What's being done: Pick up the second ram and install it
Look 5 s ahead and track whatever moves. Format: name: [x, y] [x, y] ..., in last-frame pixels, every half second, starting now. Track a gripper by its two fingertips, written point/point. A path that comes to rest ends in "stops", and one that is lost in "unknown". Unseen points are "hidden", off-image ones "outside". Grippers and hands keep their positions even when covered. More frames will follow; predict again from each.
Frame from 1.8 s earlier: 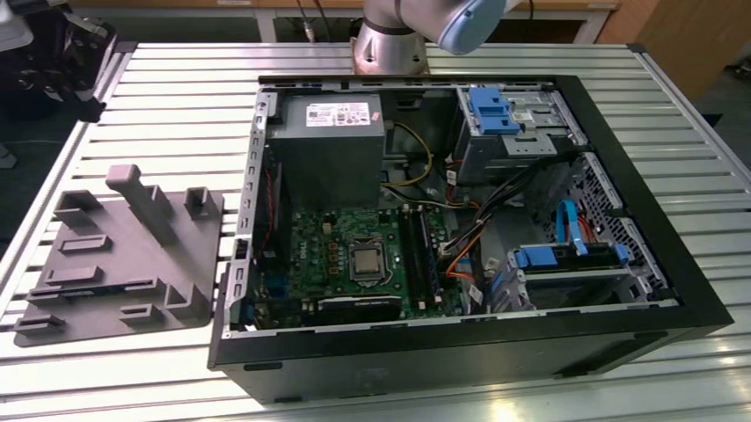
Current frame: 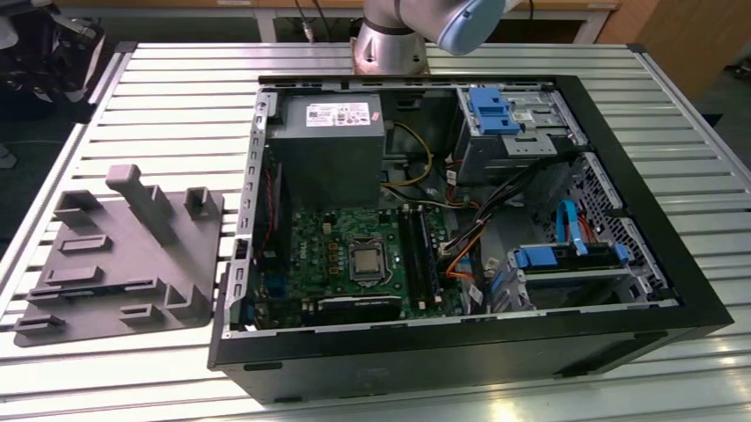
gripper: [85, 123]/[84, 123] [84, 124]/[83, 124] [82, 126]/[82, 126] [80, 130]/[80, 130] [79, 134]/[78, 134] [78, 137]/[77, 137] [77, 139]/[76, 139] [75, 142]/[75, 142] [74, 144]/[73, 144] stops

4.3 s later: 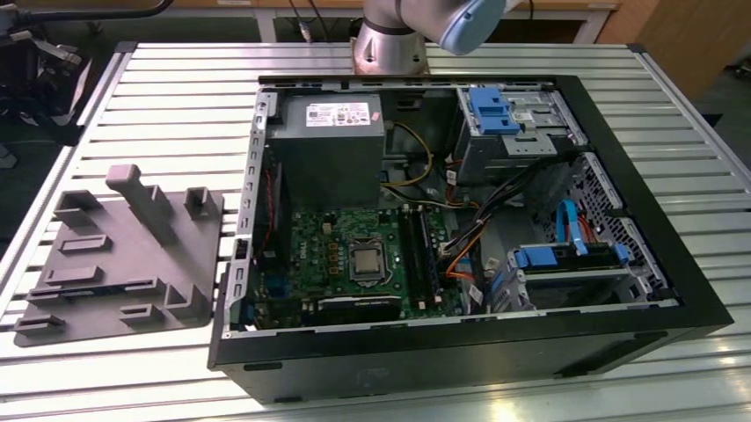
gripper: [73, 145]/[73, 145] [72, 147]/[72, 147] [71, 149]/[70, 149] [70, 152]/[69, 152] [69, 154]/[68, 154] [68, 156]/[68, 156] [67, 157]/[67, 157] [67, 159]/[67, 159] [68, 161]/[67, 161] [68, 165]/[67, 165] [67, 170]/[66, 170]

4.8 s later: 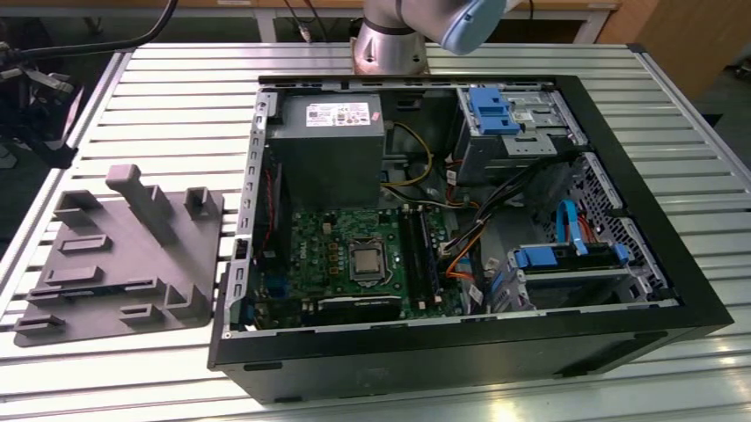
gripper: [67, 168]/[66, 168] [66, 173]/[65, 173] [66, 178]/[65, 178] [65, 183]/[64, 183] [66, 188]/[65, 188] [66, 192]/[65, 192] [66, 196]/[65, 196] [66, 200]/[65, 200] [66, 203]/[65, 203] stops

